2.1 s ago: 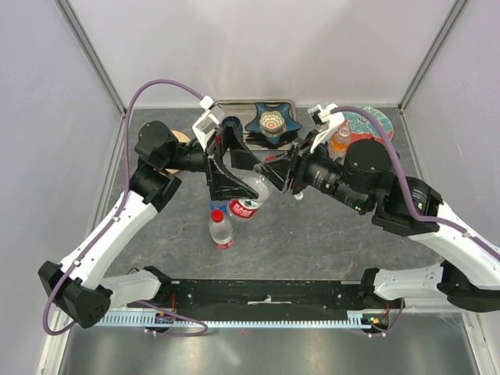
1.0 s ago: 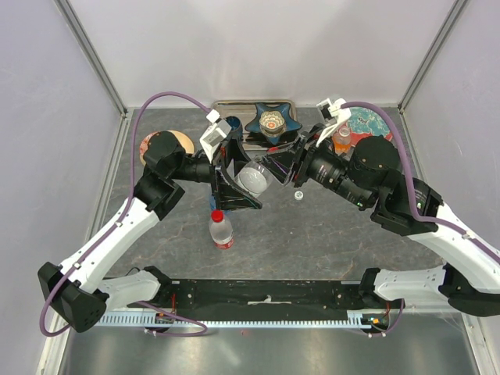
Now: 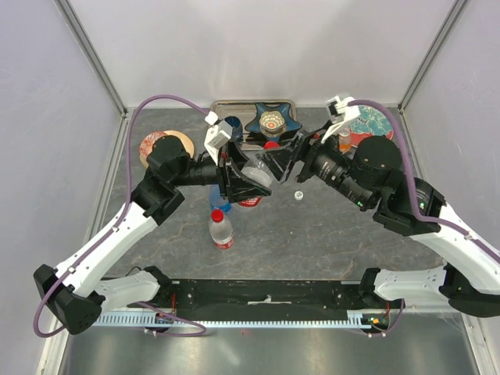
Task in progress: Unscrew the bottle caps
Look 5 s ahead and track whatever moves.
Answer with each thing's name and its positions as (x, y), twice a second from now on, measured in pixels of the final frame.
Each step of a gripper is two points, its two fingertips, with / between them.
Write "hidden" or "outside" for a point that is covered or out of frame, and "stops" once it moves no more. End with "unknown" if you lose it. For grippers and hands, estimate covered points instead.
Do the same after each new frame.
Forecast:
clear bottle with red label: (257, 176) (266, 162) (267, 157) (265, 157) (264, 158) (262, 170) (257, 196) (251, 212) (251, 212) (256, 203) (258, 188)
red bottle cap: (271, 147) (278, 136) (276, 131) (274, 131) (273, 131) (274, 142) (271, 170) (263, 193) (266, 193) (273, 178) (272, 162)
robot's left gripper: (271, 177)/(271, 191) (271, 154)/(283, 166) (267, 151)/(282, 162) (266, 151)/(281, 161) (266, 152)/(280, 163) (274, 164)/(280, 180) (277, 200)/(266, 217) (270, 218)/(255, 234) (271, 217)/(257, 233) (276, 207)/(265, 221) (279, 194)/(273, 210)
robot's right gripper: (259, 151)/(281, 142) (288, 117)/(315, 119) (267, 123)/(294, 125) (271, 125)/(290, 126) (273, 126)/(284, 127) (274, 137)/(282, 133) (267, 176)/(268, 163) (261, 203)/(258, 189) (264, 202)/(262, 188) (262, 199)/(262, 171) (265, 162)/(279, 134)

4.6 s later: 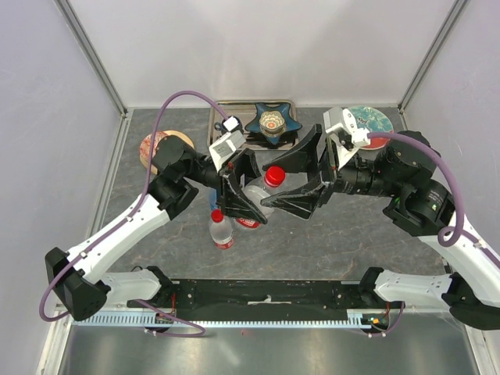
clear bottle with red label: (258, 201) (258, 185) (257, 169) (257, 156) (258, 157) (259, 158) (257, 176) (253, 208) (252, 217) (247, 212) (232, 204)
red bottle cap: (275, 176) (271, 158) (268, 141) (265, 127) hidden hidden hidden (277, 195) (278, 193) (280, 188) hidden
robot's left gripper: (277, 205)/(267, 219) (279, 192)/(273, 207) (274, 162)/(281, 177) (265, 151)/(276, 163) (264, 151)/(275, 163) (264, 154)/(275, 166) (267, 162)/(276, 177) (273, 215)/(260, 233) (272, 220)/(256, 237) (273, 216)/(260, 233) (243, 193)/(241, 215)
robot's right gripper: (262, 200)/(262, 168) (268, 152)/(285, 128) (280, 122)/(304, 118) (265, 121)/(289, 119) (255, 123)/(276, 121) (259, 123)/(269, 121) (255, 133)/(264, 128) (266, 196)/(264, 181) (269, 209)/(263, 193) (285, 166)/(284, 150) (290, 178)/(300, 176)

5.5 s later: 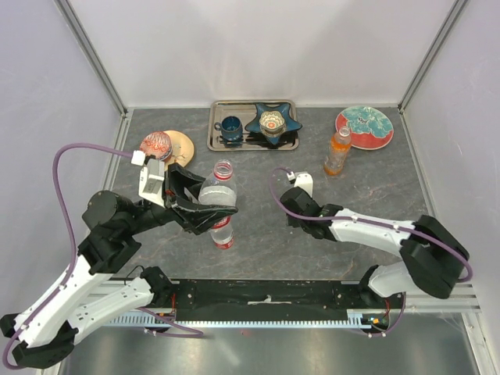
clear bottle with red label: (218, 196) (216, 198) (215, 199) (238, 186) (263, 174) (278, 179) (285, 179) hidden hidden hidden hidden
robot's left gripper: (234, 187)/(238, 206) (229, 188)/(233, 208) (230, 188)/(235, 209) (235, 186)/(240, 206) (275, 172)/(282, 188) (285, 177)/(291, 193) (281, 171)/(292, 195) (205, 173)/(222, 197) (210, 188)/(228, 208) stops
robot's right gripper: (289, 215)/(298, 214) (283, 210)/(291, 210) (282, 210)/(294, 209) (263, 173)/(282, 171) (304, 147)/(322, 138) (274, 158)/(292, 150) (288, 155)/(296, 152) (348, 149)/(359, 152) (376, 159)/(384, 164) (368, 158)/(375, 163) (367, 160)/(375, 165)

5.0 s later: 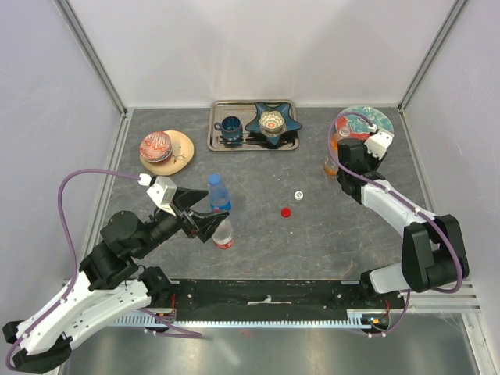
blue-labelled bottle with blue cap: (220, 194) (220, 194) (220, 194) (220, 194) (220, 194) (220, 194) (220, 194) (220, 194) (220, 194) (220, 194) (224, 183)
robot's left gripper: (210, 192)/(228, 210) (212, 193)/(230, 212) (213, 194)/(231, 213) (217, 194)/(233, 214) (219, 194)/(235, 213) (221, 195)/(237, 213) (186, 174)/(212, 183) (161, 178)/(189, 182) (157, 182)/(185, 186) stops
robot's right gripper: (367, 160)/(375, 165) (378, 166)/(386, 170) (376, 171)/(386, 176) (370, 176)/(385, 184) (367, 176)/(385, 185) (363, 158)/(387, 172) (296, 162)/(320, 161) (216, 180)/(243, 167) (201, 182)/(226, 170) (205, 183)/(225, 174) (216, 176)/(226, 172)

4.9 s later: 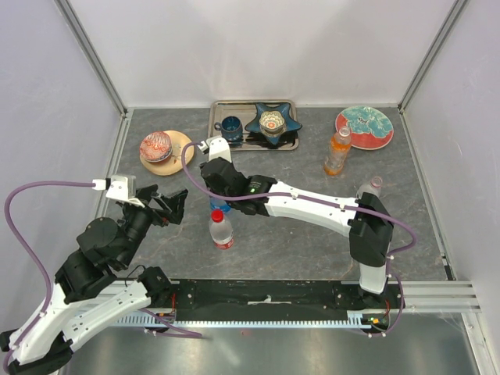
blue-labelled bottle with blue cap: (220, 194) (237, 153) (257, 165) (275, 186) (270, 189) (262, 187) (255, 186) (257, 176) (259, 165) (256, 168) (254, 171)
robot's left gripper: (159, 185)/(186, 188) (157, 167)/(186, 169) (193, 84)/(219, 89) (271, 158)/(270, 177) (267, 163)/(263, 188) (274, 177)/(268, 202) (274, 183)/(270, 200) (270, 173)/(274, 191) (264, 155)/(279, 171) (261, 152)/(278, 168) (259, 157)/(275, 173)
robot's right gripper: (212, 180)/(223, 175) (236, 140)/(248, 137) (289, 146)/(301, 143) (299, 158)/(308, 153) (267, 156)/(277, 150) (268, 150)/(277, 145) (267, 152)/(276, 148) (277, 136)/(304, 128) (275, 122)/(302, 123) (268, 125)/(286, 126) (269, 130)/(280, 130)

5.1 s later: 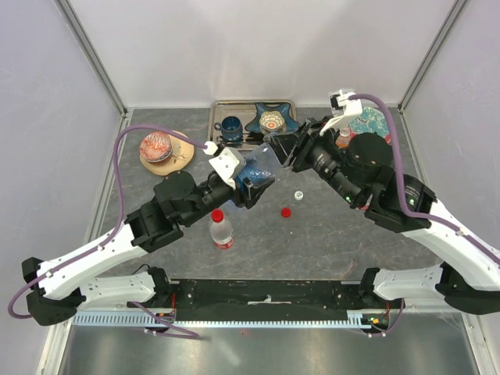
blue-labelled bottle with blue cap: (253, 172) (259, 194) (259, 207) (259, 220) (261, 198) (259, 163) (256, 159) (255, 160) (253, 164) (254, 182) (257, 206)
robot's left gripper: (260, 162)/(275, 179) (282, 214)/(277, 237) (280, 245)/(262, 264) (276, 230)/(264, 251) (277, 187)/(280, 207) (262, 153)/(279, 168) (253, 147)/(273, 159) (253, 147)/(272, 160) (253, 150)/(271, 164) (281, 191)/(280, 215) (278, 221)/(263, 241)
robot's right gripper: (269, 135)/(279, 133) (276, 193)/(278, 179) (276, 228)/(272, 212) (278, 229)/(277, 191) (291, 169)/(308, 141) (271, 122)/(299, 120) (262, 122)/(289, 122) (262, 122)/(281, 122) (264, 126)/(271, 125) (280, 167)/(283, 157) (280, 202)/(278, 189)

